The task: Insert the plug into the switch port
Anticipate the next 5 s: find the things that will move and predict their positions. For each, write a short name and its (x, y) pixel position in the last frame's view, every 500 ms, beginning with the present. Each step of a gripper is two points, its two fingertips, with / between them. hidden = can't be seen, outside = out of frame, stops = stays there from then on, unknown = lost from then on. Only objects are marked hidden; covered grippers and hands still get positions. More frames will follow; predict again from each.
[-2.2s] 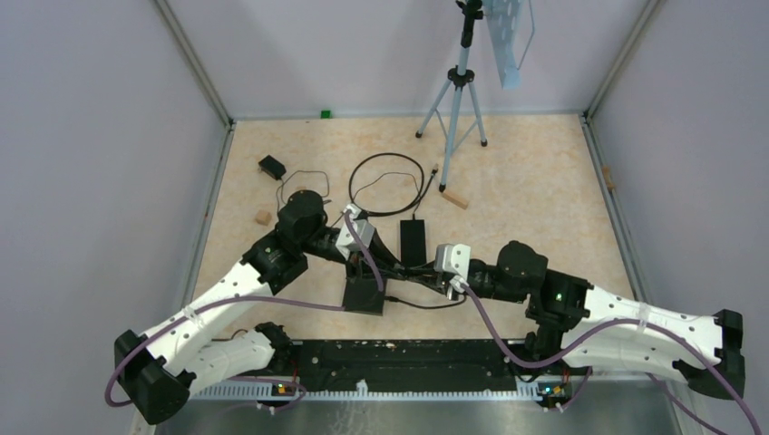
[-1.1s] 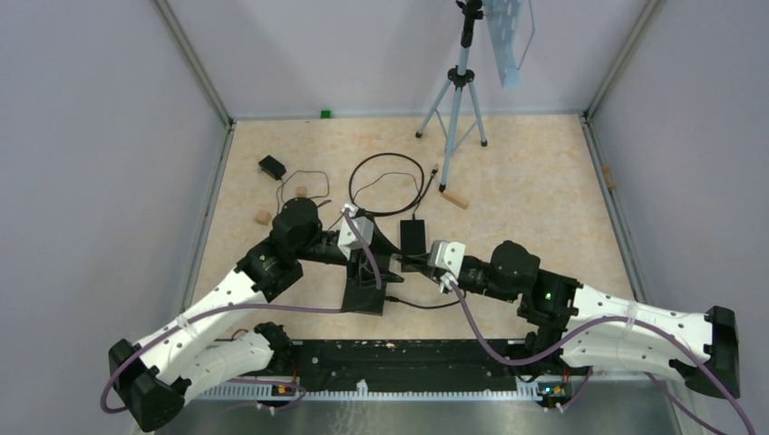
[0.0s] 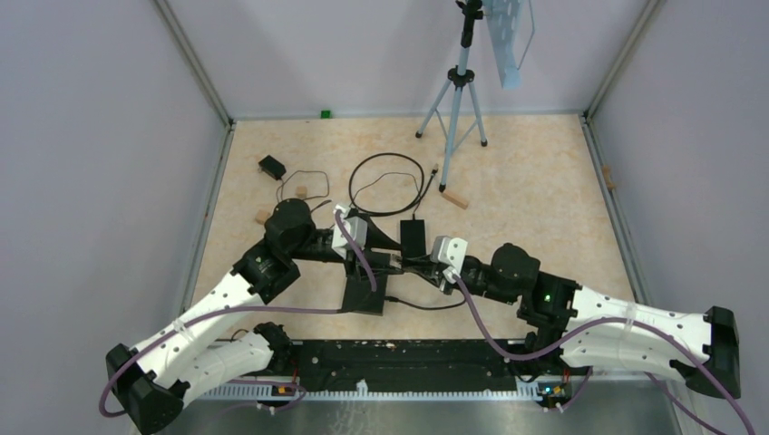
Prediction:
black network cable with plug: (431, 287) (431, 286) (431, 285) (431, 287) (431, 287) (434, 283) (443, 284) (449, 287) (449, 289) (448, 295) (441, 306)
robot's left gripper: (406, 249)/(404, 270) (406, 254)/(405, 263) (405, 257)/(405, 257) (404, 268)/(404, 268) (405, 271)/(405, 271) (408, 243)/(405, 280) (397, 225)/(421, 239) (402, 238)/(431, 242) (406, 235)/(430, 240) (413, 234)/(431, 247) (406, 234)/(422, 251)
robot's right gripper: (404, 263)/(405, 261) (405, 260)/(406, 258) (405, 266)/(409, 254) (406, 272)/(410, 258) (406, 273)/(408, 261) (411, 256)/(412, 254) (469, 225)/(470, 225) (473, 231)/(475, 231) (474, 235)/(475, 235) (463, 245)/(464, 245) (450, 269)/(452, 268)

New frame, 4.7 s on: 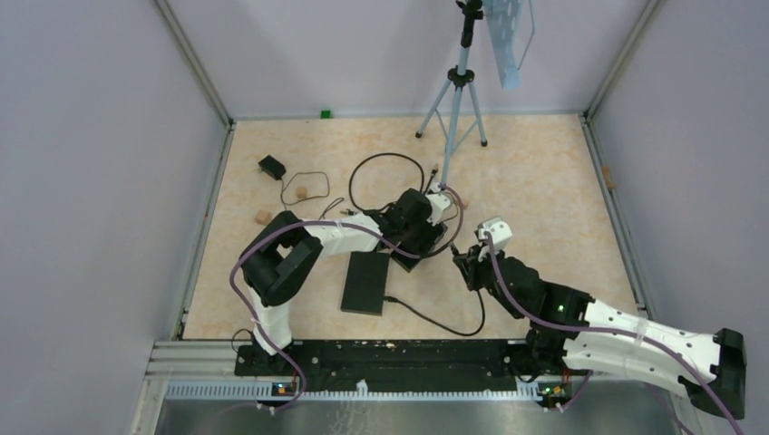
black network cable with plug: (447, 302) (436, 310) (428, 311) (427, 308) (427, 305) stops
robot's left gripper: (414, 232)/(430, 248) (402, 234)/(422, 255) (386, 234)/(407, 246) (388, 235)/(408, 244) (391, 231)/(411, 239) (397, 229)/(416, 236) (404, 228)/(420, 234) stops
robot's right gripper: (457, 256)/(458, 255) (446, 272)/(447, 272) (438, 274)/(439, 273) (436, 269)/(437, 268) (438, 261)/(439, 260) (439, 258)/(440, 257) (438, 253)/(439, 252) stops

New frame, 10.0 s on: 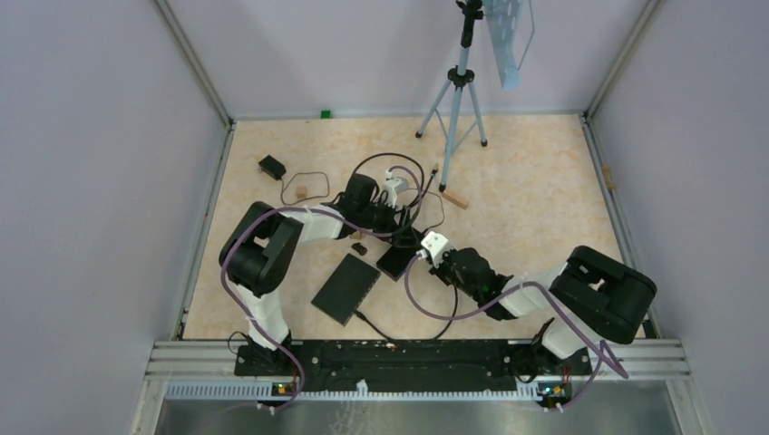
robot's left gripper: (404, 236)/(419, 244) (384, 219)/(408, 227) (382, 219)/(407, 227) (391, 232)/(412, 239) (401, 200)/(420, 203) (425, 215)/(438, 212) (428, 216)/(437, 214) (436, 218)/(436, 218) (439, 222)/(439, 222) stops
robot's right gripper: (432, 257)/(433, 256) (430, 251)/(431, 250) (438, 252)/(439, 251) (437, 259)/(437, 258) (440, 235)/(441, 234) (436, 228)/(437, 227) (438, 226)/(439, 224) (438, 225)/(439, 224) (434, 229)/(442, 221) (434, 238)/(441, 228) (439, 235)/(444, 227)

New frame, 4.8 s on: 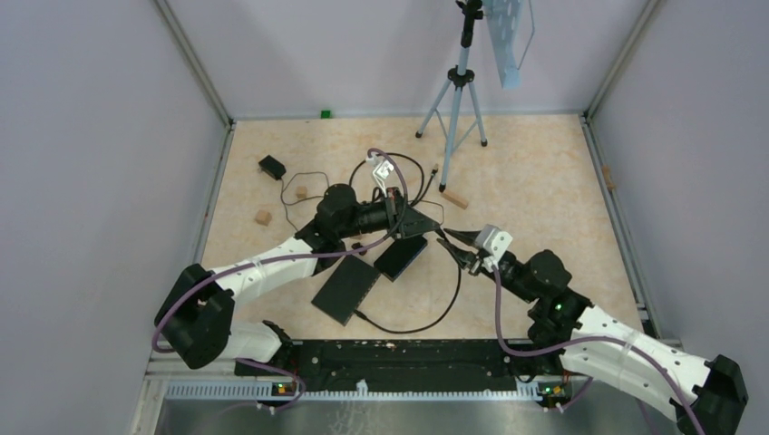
black network cable with plug: (425, 294) (425, 294) (425, 293) (425, 296) (422, 313) stops
robot's left gripper: (439, 224)/(439, 224) (439, 223)/(439, 223) (439, 221)/(439, 221) (396, 190)/(414, 194) (381, 224)/(398, 226) (385, 241)/(399, 244) (386, 237)/(401, 241) (392, 238)/(404, 241) (397, 239)/(408, 242) stops
robot's right gripper: (438, 236)/(443, 229) (438, 233)/(443, 226) (441, 228)/(442, 227) (441, 231)/(442, 230) (437, 265)/(439, 264) (434, 264)/(435, 263) (429, 263)/(430, 262) stops

